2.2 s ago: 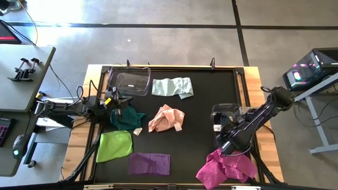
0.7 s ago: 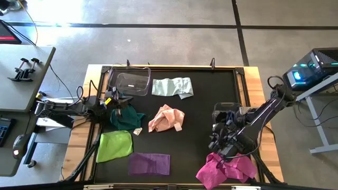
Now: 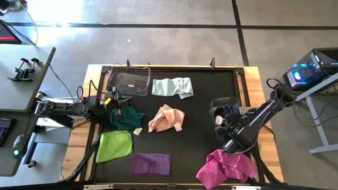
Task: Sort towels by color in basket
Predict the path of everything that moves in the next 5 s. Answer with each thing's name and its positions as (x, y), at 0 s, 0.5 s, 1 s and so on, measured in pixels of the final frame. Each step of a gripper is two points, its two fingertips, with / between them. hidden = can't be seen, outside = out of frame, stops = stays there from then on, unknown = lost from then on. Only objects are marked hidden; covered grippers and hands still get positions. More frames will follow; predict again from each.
magenta towel: (225, 168) (225, 168) (225, 168) (225, 168) (225, 168) (225, 168) (224, 168) (223, 169) (219, 169) (204, 161) (187, 147)
right gripper: (225, 109)/(229, 109) (224, 112)/(227, 111) (224, 114)/(227, 113) (224, 114)/(228, 113) (222, 116)/(228, 116) (219, 127)/(227, 129) (218, 140)/(225, 142) (219, 151)/(223, 152) (218, 157)/(221, 157) (210, 154)/(212, 153) (196, 148)/(197, 146)

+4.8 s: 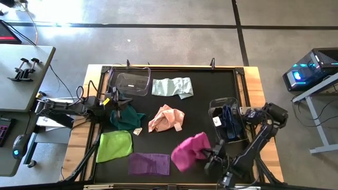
magenta towel: (191, 151) (181, 140) (172, 129) (162, 118) (160, 123) (157, 125) (154, 119) (138, 81) (126, 75) stops
left gripper: (133, 100)/(132, 98) (139, 110)/(139, 105) (145, 119)/(146, 112) (151, 128)/(154, 119) (155, 128)/(156, 116) (154, 127)/(154, 126) (149, 120)/(148, 118) (139, 81)/(137, 80) (133, 73)/(131, 72) stops
right gripper: (201, 151)/(202, 149) (189, 142)/(190, 140) (177, 133)/(177, 131) (164, 123)/(165, 121) (160, 127)/(160, 125) (160, 122)/(160, 119) (166, 118)/(166, 111) (179, 126)/(182, 117) stops

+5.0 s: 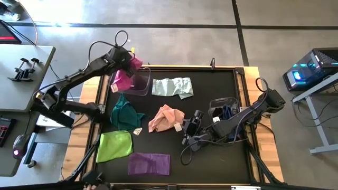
magenta towel: (126, 74) (128, 72) (135, 76) (136, 77) (135, 77) (134, 78) (134, 79) (134, 80) (134, 80) (133, 78) (132, 76)
left gripper: (132, 71)/(130, 70) (132, 71)/(130, 69) (131, 81)/(129, 80) (130, 86)/(128, 85) (134, 79)/(132, 77) (135, 77)/(133, 76) (134, 81)/(132, 80) (133, 85)/(131, 84) (132, 89)/(130, 88) (132, 84)/(130, 83) (132, 80)/(130, 78)

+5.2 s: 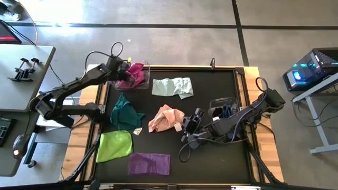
pale mint towel: (173, 88) (173, 88) (172, 87) (171, 86) (166, 90) (160, 98) (157, 101) (152, 97) (136, 67) (135, 67) (136, 71)
left gripper: (132, 78)/(130, 76) (137, 96)/(137, 92) (139, 106)/(140, 101) (138, 110)/(140, 104) (149, 107)/(150, 101) (162, 104)/(162, 96) (160, 105)/(160, 100) (154, 100)/(153, 98) (134, 76)/(133, 74) (131, 78)/(131, 75) (131, 80)/(134, 76)
right gripper: (181, 125)/(184, 117) (177, 106)/(181, 98) (176, 97)/(179, 91) (176, 94)/(178, 91) (170, 96)/(171, 94) (162, 101)/(162, 99) (162, 102)/(162, 98) (163, 101)/(164, 97) (172, 98)/(174, 92) (174, 105)/(177, 99) (175, 105)/(178, 99)

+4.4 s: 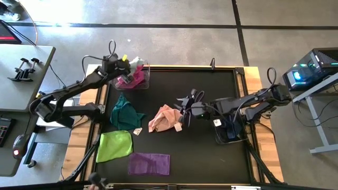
pale mint towel: (134, 66) (136, 70) (138, 74) stops
purple towel: (149, 164) (149, 164) (149, 164) (149, 164) (149, 164) (149, 164) (149, 164) (150, 164) (150, 164) (150, 164) (155, 147)
left gripper: (131, 77)/(130, 75) (131, 79)/(133, 76) (132, 81)/(137, 76) (131, 85)/(138, 78) (130, 89)/(139, 81) (131, 110)/(137, 102) (129, 131)/(134, 120) (131, 143)/(135, 133) (131, 151)/(134, 145) (132, 160)/(134, 158) (142, 142)/(142, 140)
right gripper: (174, 105)/(176, 99) (175, 105)/(178, 99) (176, 105)/(179, 100) (173, 108)/(176, 102) (170, 111)/(172, 105) (167, 115)/(169, 109) (167, 117)/(168, 110) (167, 118)/(168, 111) (166, 121)/(167, 114) (165, 123)/(166, 117) (162, 127)/(163, 121)

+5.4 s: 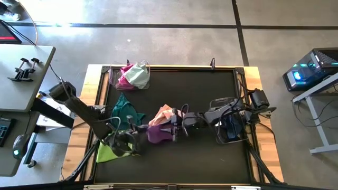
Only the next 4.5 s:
purple towel: (160, 134) (157, 131) (158, 125) (180, 118) (209, 112) (229, 108) (226, 111) stops
left gripper: (149, 128)/(148, 126) (155, 122)/(154, 120) (154, 120)/(152, 115) (148, 117)/(144, 111) (145, 115)/(141, 111) stops
right gripper: (160, 130)/(161, 123) (161, 126)/(161, 121) (162, 124)/(162, 122) (184, 122)/(185, 120) (211, 118)/(213, 116) (227, 115)/(229, 113) (224, 115)/(226, 113) (221, 115)/(226, 112) (221, 119)/(226, 116) (221, 122)/(225, 120)

